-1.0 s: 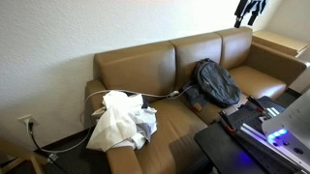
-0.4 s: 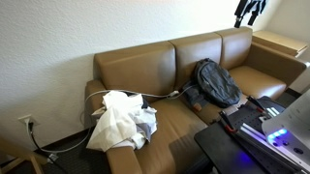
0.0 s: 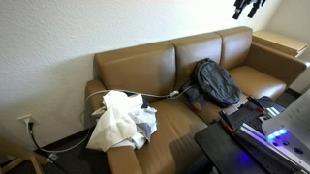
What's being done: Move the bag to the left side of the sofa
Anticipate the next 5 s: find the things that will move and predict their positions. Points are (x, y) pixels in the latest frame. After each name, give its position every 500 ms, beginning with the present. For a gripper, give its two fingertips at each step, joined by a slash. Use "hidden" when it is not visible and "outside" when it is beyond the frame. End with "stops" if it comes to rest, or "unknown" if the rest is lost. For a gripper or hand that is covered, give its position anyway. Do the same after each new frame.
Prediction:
gripper: (249, 16)/(236, 18) (266, 23)/(248, 21) (269, 25)/(249, 23) (251, 45)/(232, 44) (229, 42)/(215, 38) (227, 38)/(214, 34) (220, 48)/(209, 43) (216, 56)/(207, 51) (219, 58)/(208, 55) (213, 61)/(204, 58) (207, 63)/(199, 60)

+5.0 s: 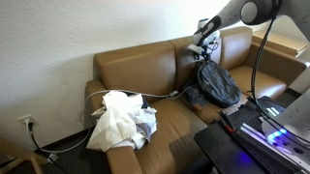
dark gray backpack: (218, 84) (220, 86) (223, 89) (223, 89) (222, 85) (213, 70) (208, 58) (197, 50) (193, 55) (179, 76) (160, 85)
gripper: (207, 63)/(199, 60) (209, 68)/(203, 64) (210, 72)/(205, 69) (208, 73)/(206, 72) (206, 63)/(206, 63) (208, 46)/(207, 46) (206, 32)/(205, 32) (203, 18)/(203, 17) (207, 19)/(207, 19) (180, 50)/(180, 50) (159, 54)/(159, 54)

